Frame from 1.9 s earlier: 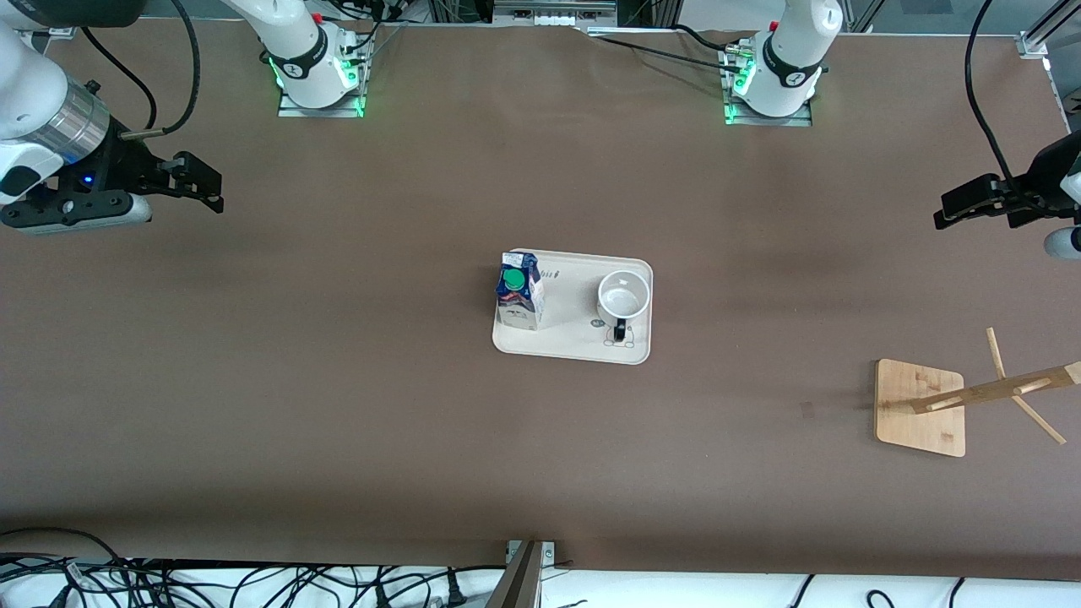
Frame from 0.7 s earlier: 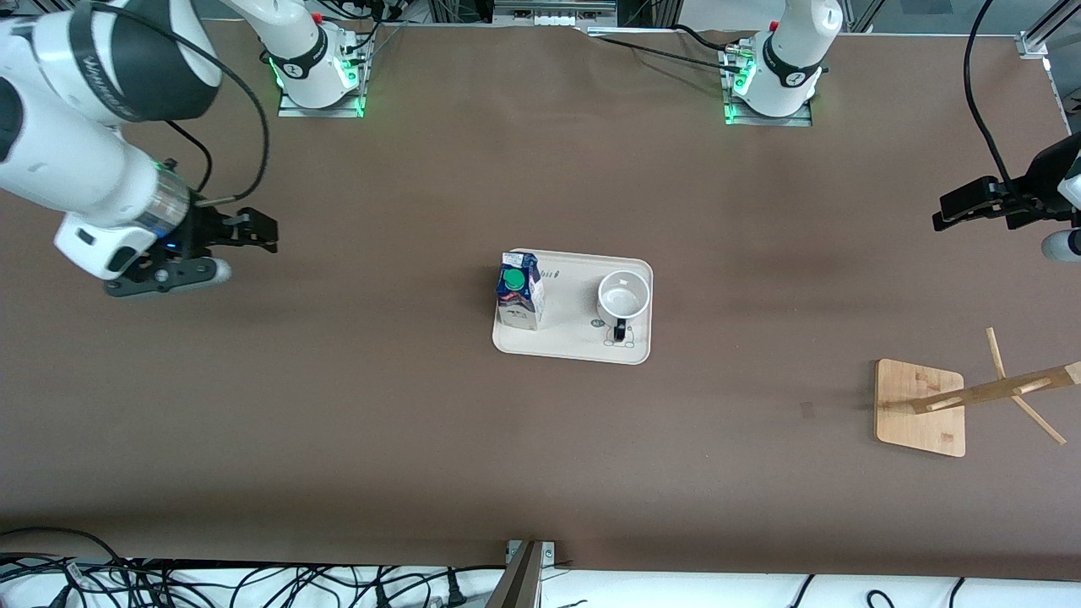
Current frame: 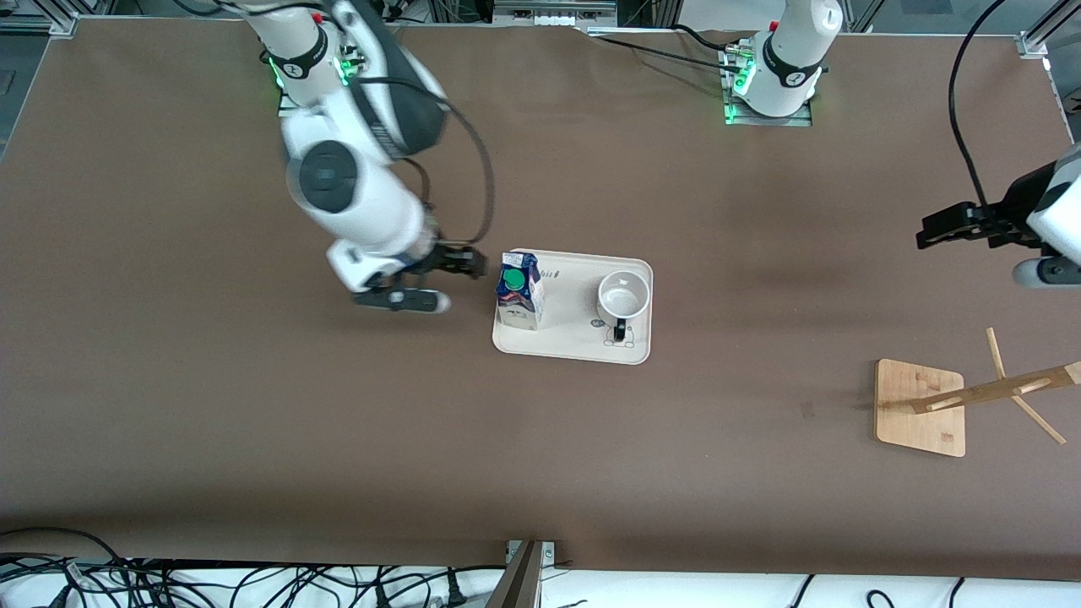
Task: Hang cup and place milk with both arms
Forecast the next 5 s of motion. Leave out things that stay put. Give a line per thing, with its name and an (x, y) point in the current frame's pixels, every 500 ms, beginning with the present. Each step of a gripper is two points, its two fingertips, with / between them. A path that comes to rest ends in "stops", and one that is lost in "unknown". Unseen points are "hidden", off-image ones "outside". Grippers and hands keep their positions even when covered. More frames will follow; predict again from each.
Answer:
blue and white milk carton: (520, 291) (520, 291) (520, 291) (519, 291) (468, 293) (342, 301) (299, 303) (284, 304) stops
robot's left gripper: (920, 242)/(985, 242) (851, 269)/(914, 274) (845, 276)/(906, 280) (842, 281)/(902, 285) (846, 282)/(906, 285) (817, 291)/(875, 296) (702, 288)/(755, 298) (625, 287)/(673, 298) (581, 271)/(626, 283) (578, 285)/(622, 296) (576, 284)/(618, 295)
robot's right gripper: (423, 269)/(474, 274) (469, 269)/(518, 278) (491, 270)/(539, 278) (509, 273)/(540, 278) (465, 272)/(481, 273) (302, 287)/(319, 285) (265, 296)/(281, 294) (251, 299)/(289, 294) (208, 274)/(263, 267) (147, 216)/(209, 206) (123, 215)/(185, 204)

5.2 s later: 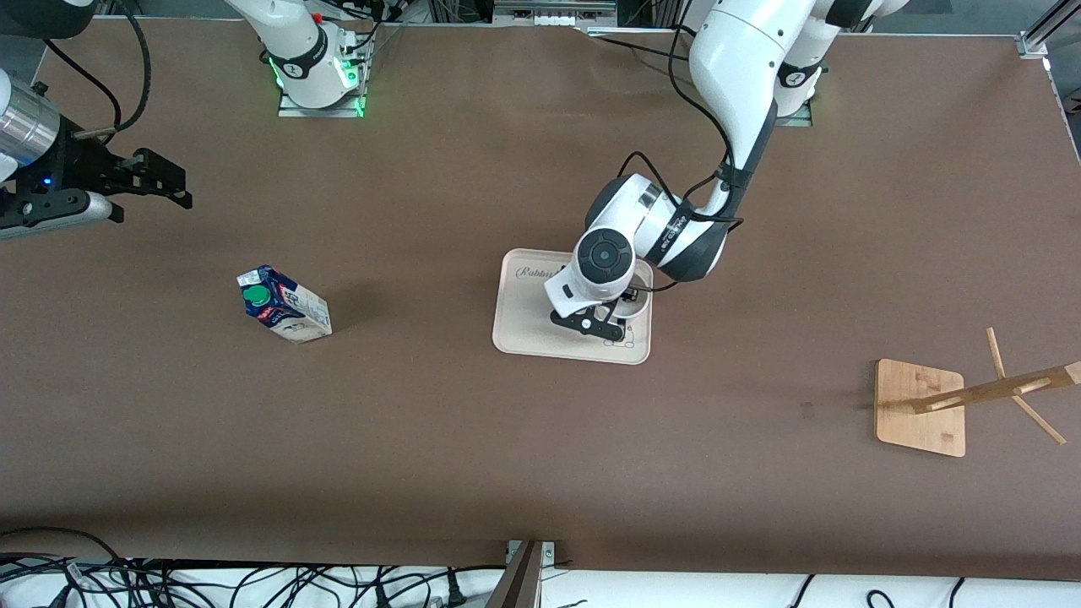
white smiley mug: (625, 297) (628, 294) (673, 291) (781, 291) (898, 331) (926, 328) (950, 355) (983, 363) (987, 368) (989, 375) (996, 394)
robot's left gripper: (581, 285)/(613, 294) (600, 291)/(603, 291) (642, 280)/(646, 280) (748, 268)/(752, 269) (878, 307)/(882, 308) (905, 315)/(908, 315) (928, 341)/(931, 341) (957, 352)/(960, 352) (976, 353)/(979, 352) (969, 354)/(984, 357) (980, 290)/(1030, 306)
robot's right gripper: (124, 216)/(187, 204) (113, 216)/(179, 203) (121, 239)/(185, 227) (118, 246)/(183, 234) stops

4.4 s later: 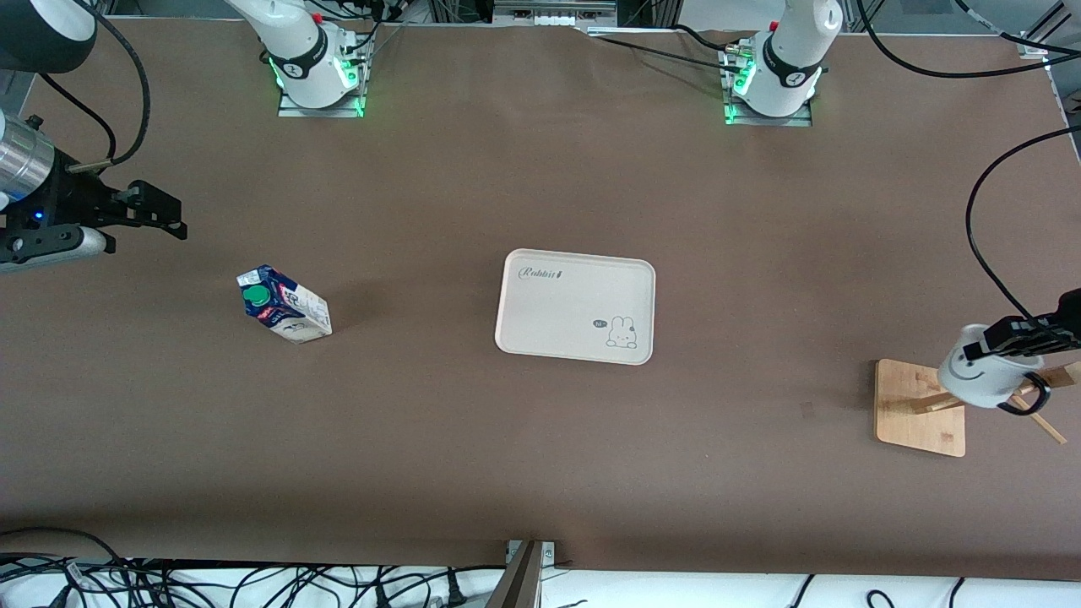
white smiley mug: (988, 372) (994, 390) (999, 405) (991, 388) (992, 389) (995, 399) stops
robot's left gripper: (969, 355)/(977, 356) (977, 306)/(1021, 320) (952, 249)/(1019, 266) (946, 209)/(1018, 218) (941, 207)/(1013, 217) (924, 208)/(997, 219) (946, 202)/(1016, 213) (953, 193)/(1026, 200) (952, 194)/(1024, 202) (955, 204)/(1028, 213) (953, 204)/(1026, 213)

